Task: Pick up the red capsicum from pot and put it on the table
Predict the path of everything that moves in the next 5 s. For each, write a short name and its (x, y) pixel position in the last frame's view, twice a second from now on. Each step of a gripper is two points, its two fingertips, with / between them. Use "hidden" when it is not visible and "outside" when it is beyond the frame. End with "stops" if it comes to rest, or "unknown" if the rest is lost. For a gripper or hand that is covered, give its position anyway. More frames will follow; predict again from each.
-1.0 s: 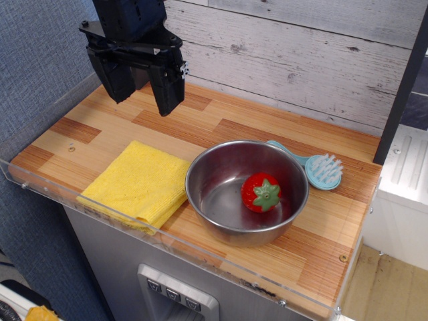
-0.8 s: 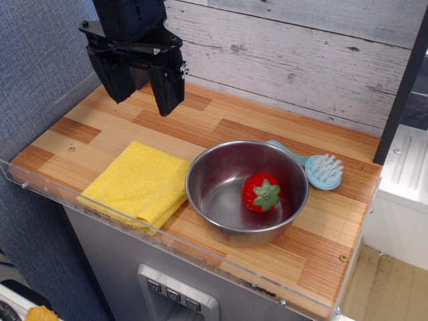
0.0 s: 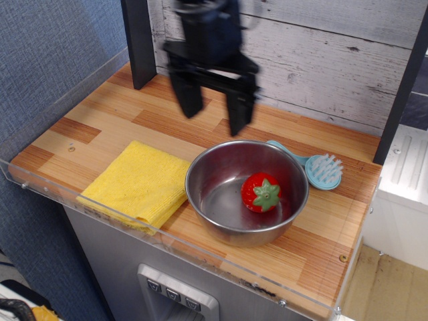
red toy strawberry with green top: (261, 193) (261, 193) (259, 188) (258, 195) (253, 198) (247, 197) (237, 194) (226, 172) (199, 122) (144, 121) (61, 124)
steel pot: (247, 193) (248, 192) (242, 184) stops
black robot gripper: (192, 114)/(237, 132) (266, 152)/(306, 181) (250, 154)/(288, 186) (227, 132)/(264, 163) (228, 151)/(265, 184) (228, 173)/(264, 205) (213, 195)/(251, 219) (205, 173)/(242, 198) (181, 122)/(217, 151) (127, 123)/(162, 145) (44, 128)/(81, 145)

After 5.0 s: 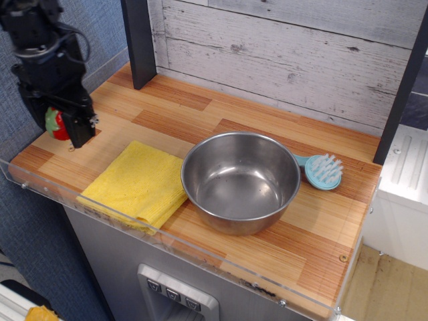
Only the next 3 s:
red toy strawberry with green top: (61, 124) (38, 122) (45, 120) (54, 125) (64, 128) (87, 130) (109, 132)
black robot gripper: (44, 128)/(81, 145) (24, 129)/(59, 140) (31, 127)/(65, 136) (39, 130)/(72, 140) (54, 120)/(89, 129) (97, 100)/(134, 110) (139, 80)/(179, 91)

